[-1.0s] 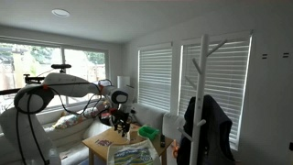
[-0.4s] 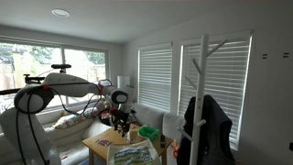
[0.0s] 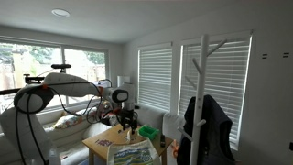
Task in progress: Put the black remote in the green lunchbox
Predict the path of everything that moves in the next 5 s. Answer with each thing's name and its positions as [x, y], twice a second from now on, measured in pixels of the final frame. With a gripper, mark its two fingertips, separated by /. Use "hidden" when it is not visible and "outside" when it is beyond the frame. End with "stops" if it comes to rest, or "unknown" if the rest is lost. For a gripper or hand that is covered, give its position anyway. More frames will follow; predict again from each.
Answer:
black remote: [163, 141] [163, 141] [163, 141] [163, 141] [163, 141] [163, 141] [163, 141] [163, 141] [162, 141] [162, 135] [157, 128]
gripper: [133, 134]/[125, 131] [150, 132]/[141, 131] [152, 132]/[143, 131] [156, 134]/[146, 133] [171, 136]/[159, 137] [168, 137]/[157, 138] [170, 139]/[159, 139] [168, 141]/[159, 141] [165, 142]/[160, 141] [165, 136]/[161, 137] [158, 128]/[154, 129]

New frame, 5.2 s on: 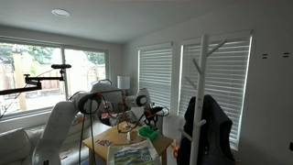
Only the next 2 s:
black remote: [153, 125] [151, 125] [151, 127] [150, 130] [149, 131]
gripper: [156, 127]/[152, 129] [154, 126]/[151, 128] [154, 128]/[151, 130] [152, 130]/[149, 132] [151, 131]/[148, 133]

